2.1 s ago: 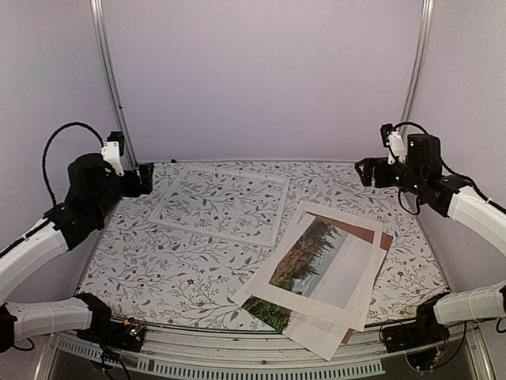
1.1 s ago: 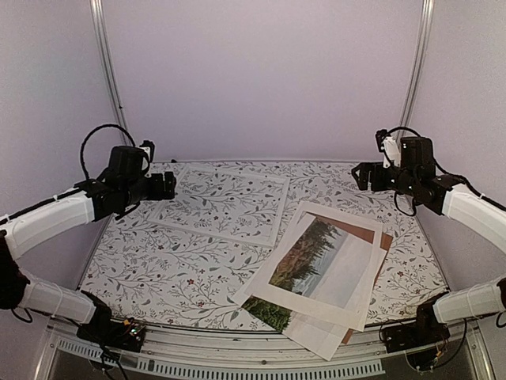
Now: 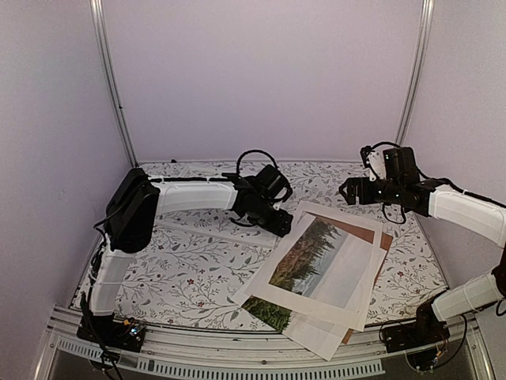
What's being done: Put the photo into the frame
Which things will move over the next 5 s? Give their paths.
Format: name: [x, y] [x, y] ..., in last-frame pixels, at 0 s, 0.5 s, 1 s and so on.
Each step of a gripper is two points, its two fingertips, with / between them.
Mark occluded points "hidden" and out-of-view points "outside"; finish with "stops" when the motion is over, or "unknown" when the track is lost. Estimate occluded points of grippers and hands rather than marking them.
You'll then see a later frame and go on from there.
white picture frame: [225, 201] [225, 200] [230, 196] [217, 210] [211, 215] [211, 215] [211, 215] [210, 215] [209, 217] [205, 225] [201, 234]
clear plastic sheet: [323, 258] [323, 258] [323, 258] [323, 260] [323, 260] [323, 260] [323, 260] [323, 260] [325, 260] [331, 262] [332, 262]
white mat border: [324, 259] [324, 259] [324, 259] [325, 260] [325, 260] [325, 260] [325, 260] [325, 260] [327, 262] [333, 264] [334, 264]
robot's left gripper: [269, 223]/[288, 231] [270, 230]/[280, 235] [262, 236]/[268, 240] [225, 262]/[231, 266] [194, 248]/[219, 255] [147, 230]/[172, 222] [151, 235]/[170, 227] [157, 231]/[165, 228] [157, 221]/[162, 220] [155, 218]/[160, 218] [159, 212]/[164, 214]
robot's right gripper: [339, 190]/[365, 188] [339, 191]/[364, 190] [338, 193]/[363, 191] [337, 194]/[362, 192] [335, 195]/[360, 194] [333, 201]/[357, 199] [332, 203]/[355, 201] [331, 203]/[355, 202] [331, 204]/[354, 202] [330, 206]/[354, 204] [331, 208]/[356, 208]

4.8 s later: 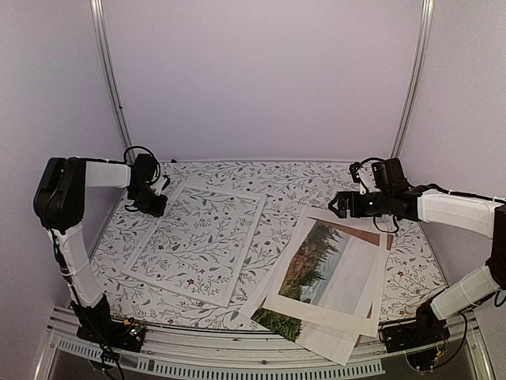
white picture frame: [201, 234] [201, 234] [203, 232] [208, 226] stops
robot's left gripper: [158, 213]/[162, 214] [157, 213]/[164, 214] [160, 216]/[164, 215] [152, 215]/[168, 213] [210, 202]/[231, 205] [274, 248]/[295, 256] [279, 265]/[297, 270] [278, 269]/[296, 273] [279, 268]/[297, 271] stops
robot's right gripper: [329, 206]/[353, 206] [338, 214]/[363, 216] [343, 215]/[369, 219] [363, 227]/[388, 235] [370, 242]/[394, 255] [370, 251]/[392, 266] [368, 251]/[389, 266] [368, 251]/[387, 266] [369, 251]/[385, 265] [369, 247]/[382, 259] [368, 241]/[380, 251]

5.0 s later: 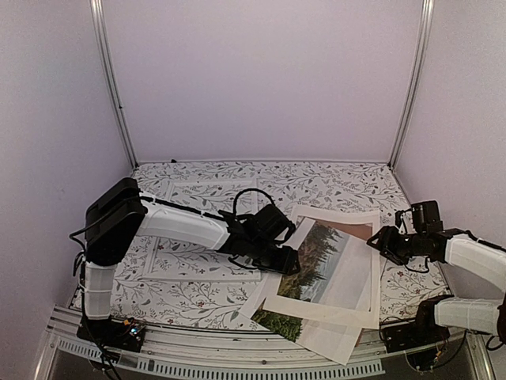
clear plastic sheet: [330, 258] [328, 257] [328, 257] [327, 256] [327, 253] [327, 237] [324, 211] [315, 193] [307, 181] [306, 181] [305, 186]
robot's left gripper: [283, 268]/[299, 271] [283, 268]/[300, 271] [283, 268]/[300, 271] [283, 268]/[300, 271] [283, 268]/[300, 271] [274, 244]/[295, 249] [233, 197]/[254, 199] [151, 198]/[174, 189] [146, 223]/[165, 215] [150, 221]/[165, 217] [159, 221]/[168, 220]
robot's right gripper: [368, 242]/[380, 252] [365, 240]/[379, 249] [363, 241]/[377, 249] [361, 238]/[370, 243] [360, 235]/[361, 235] [362, 196]/[362, 196] [354, 159]/[354, 159] [332, 140]/[332, 140] [325, 128]/[325, 128] [324, 129]/[324, 129] [324, 133]/[324, 133]

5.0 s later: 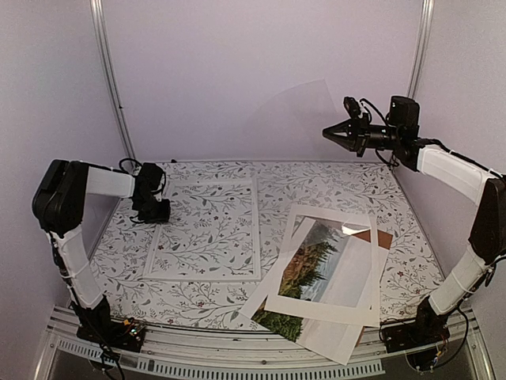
white picture frame: [208, 226] [215, 230] stops
clear plastic sheet: [305, 186] [305, 190] [305, 192] [305, 195] [307, 193] [310, 189] [296, 189] [246, 192] [225, 210] [218, 228] [218, 230]
landscape photo: [321, 283] [329, 283] [334, 283] stops
robot's left gripper: [159, 221]/[168, 220] [168, 226]/[176, 226] [171, 227]/[179, 227] [166, 225]/[181, 225] [162, 220]/[181, 218] [163, 229]/[180, 227] [167, 223]/[182, 222] [134, 192]/[157, 184] [111, 192]/[135, 181] [115, 198]/[139, 187] [117, 198]/[141, 187]
robot's right gripper: [324, 134]/[324, 134] [323, 139]/[323, 139] [323, 142]/[323, 142] [322, 146]/[322, 146] [322, 147]/[322, 147] [324, 141]/[324, 142] [322, 137]/[322, 138] [260, 128]/[260, 128] [243, 191]/[244, 191] [252, 211]/[252, 211] [252, 212]/[253, 214]

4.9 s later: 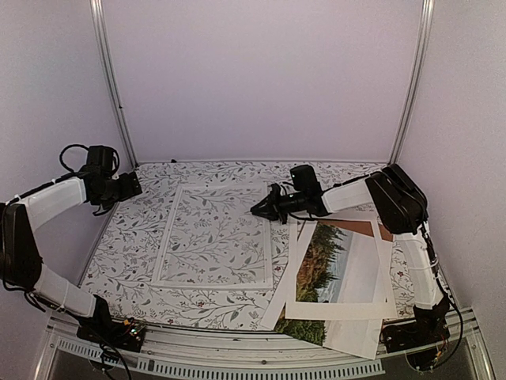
clear plastic sheet: [218, 230] [218, 230] [217, 230] [220, 224] [224, 213] [206, 199] [210, 215] [215, 228] stops
robot's left gripper: [117, 198]/[140, 187] [118, 198]/[141, 188] [122, 200]/[145, 190] [126, 205]/[150, 195] [123, 204]/[146, 194] [114, 199]/[138, 188] [114, 199]/[138, 187] [114, 198]/[138, 187] [117, 198]/[142, 187] stops
robot's right gripper: [252, 211]/[253, 213] [252, 214]/[252, 215] [250, 213]/[250, 213] [248, 202]/[248, 202] [241, 176]/[241, 176] [218, 151]/[218, 151] [225, 181]/[225, 181] [246, 215]/[246, 215] stops

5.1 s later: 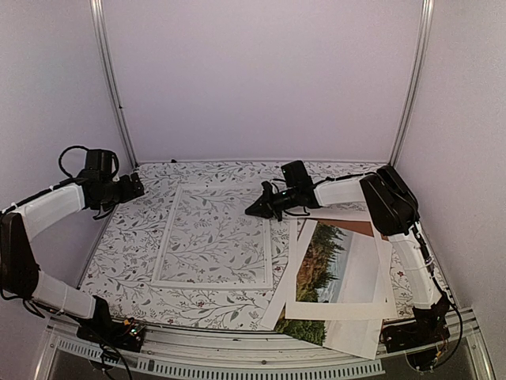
robot's left gripper: [118, 198]/[143, 187] [119, 199]/[144, 188] [120, 199]/[145, 188] [121, 200]/[146, 189] [121, 200]/[146, 189] [122, 200]/[147, 189] [122, 200]/[147, 189] [122, 200]/[148, 190] [129, 204]/[154, 194] [133, 204]/[158, 195] [171, 208]/[194, 200]

